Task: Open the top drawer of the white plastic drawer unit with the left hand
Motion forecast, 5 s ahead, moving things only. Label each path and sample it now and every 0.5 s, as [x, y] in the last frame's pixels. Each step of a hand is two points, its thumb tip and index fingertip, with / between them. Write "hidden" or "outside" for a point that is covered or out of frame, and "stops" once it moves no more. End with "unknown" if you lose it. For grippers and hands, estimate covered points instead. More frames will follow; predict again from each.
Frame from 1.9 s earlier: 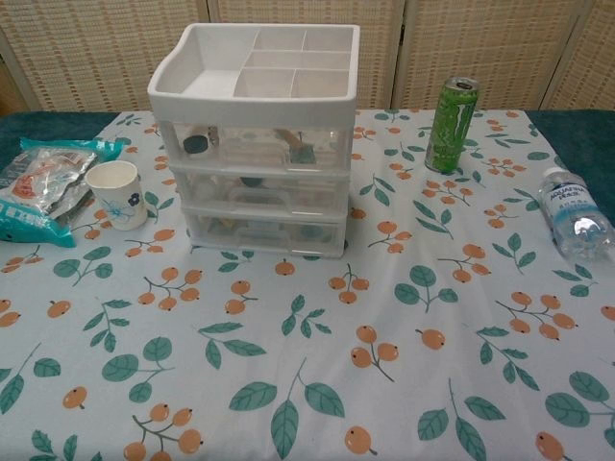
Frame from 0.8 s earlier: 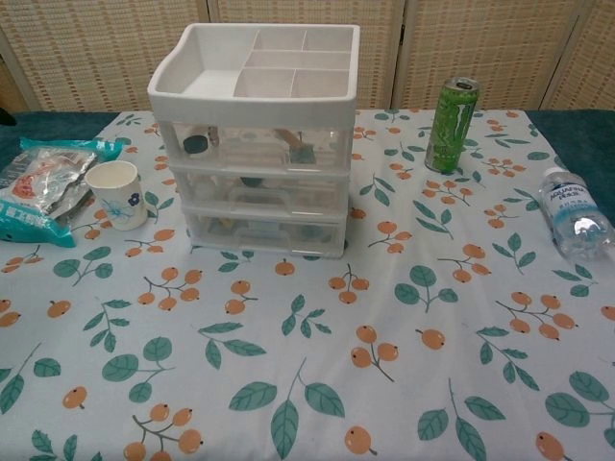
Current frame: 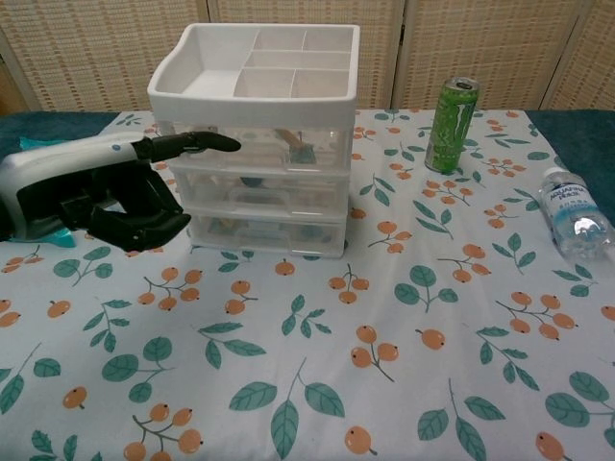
clear plastic drawer: [258, 137] [258, 137] [258, 137] [258, 137] [258, 137] [258, 137] [258, 137] [261, 139] [263, 142] [260, 150] [261, 154]
wooden stick with red mark: [286, 135] [286, 135] [286, 135] [286, 135] [286, 135] [286, 135] [286, 135] [291, 138] [293, 141] [292, 149] [294, 153]
dark round cap: [195, 144] [195, 144] [195, 144] [195, 144] [195, 144] [195, 144] [195, 144] [198, 146] [199, 149] [196, 156] [194, 162]
metal bead chain: [213, 129] [213, 129] [213, 129] [213, 129] [213, 129] [213, 129] [213, 129] [216, 131] [217, 134] [216, 140] [215, 144]
black and silver robot hand: [189, 217]/[239, 147] [219, 224]/[254, 167] [227, 213]/[254, 158] [239, 208]/[264, 159] [244, 204]/[271, 161] [251, 199]/[279, 163] [252, 195]/[279, 161] [258, 196]/[286, 165] [258, 200]/[289, 170] [253, 211]/[285, 182] [253, 220]/[286, 191]

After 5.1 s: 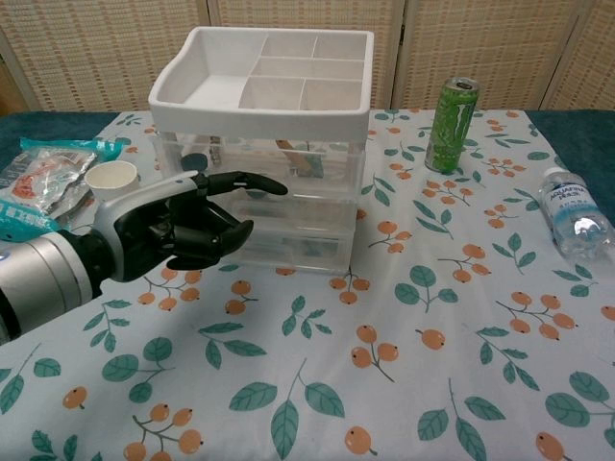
clear plastic drawer: [261, 155] [257, 161] [257, 161] [257, 161] [256, 163] [253, 171] [250, 182] [246, 190] stops
wooden stick with red mark: [294, 154] [291, 159] [290, 159] [290, 159] [290, 161] [286, 171] [283, 184] [281, 194] stops
dark round cap: [194, 162] [189, 168] [189, 168] [189, 168] [188, 171] [179, 184] [170, 198] [165, 210] [163, 214] stops
metal bead chain: [215, 145] [218, 148] [224, 148] [224, 148] [222, 151] [216, 160] [209, 173] [205, 182] stops
black and silver robot hand: [253, 222]/[286, 192] [244, 235]/[280, 211] [215, 213]/[257, 183] [179, 189]/[226, 148] [180, 199]/[228, 160] [179, 200]/[225, 179] [168, 212]/[216, 193] [159, 220]/[218, 172] [138, 177]/[205, 121] [149, 110]/[196, 107] [226, 146]/[258, 158]

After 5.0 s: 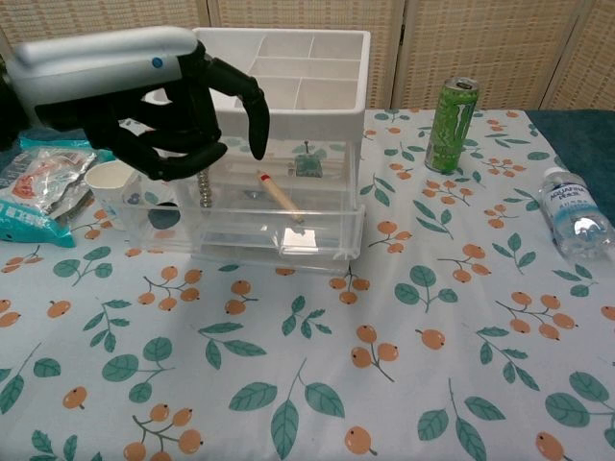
black and silver robot hand: [226, 146]/[258, 158] [254, 162]/[284, 165] [256, 179]/[293, 163] [262, 195]/[306, 175] [268, 204]/[320, 185] [275, 213]/[330, 197] [272, 216]/[318, 204] [273, 215]/[307, 209] [276, 211]/[300, 210] [279, 207]/[295, 209] [275, 196]/[288, 199]

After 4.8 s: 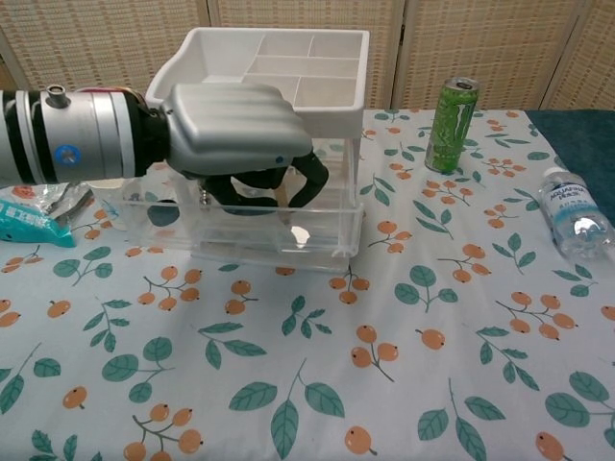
wooden stick with red mark: [282, 199] [276, 177] [248, 158] [185, 137] [124, 121] [80, 135] [69, 189] [70, 219] [92, 255] [146, 299] [176, 323]
dark round cap: [163, 212] [163, 212] [163, 214] [163, 214] [163, 214] [163, 214] [163, 214] [163, 214] [163, 214] [166, 220] [166, 231]
metal bead chain: [204, 182] [204, 182] [204, 184] [204, 184] [204, 184] [204, 184] [204, 184] [204, 184] [204, 184] [204, 190] [188, 198]
black and silver robot hand: [278, 205]/[290, 207] [270, 182]/[283, 187] [241, 165]/[256, 168] [176, 140]/[191, 140] [113, 119]/[127, 118] [69, 130]/[82, 130] [58, 184]/[72, 183] [60, 214]/[73, 215] [83, 251]/[95, 252] [116, 268]/[136, 264] [91, 238]/[127, 216]

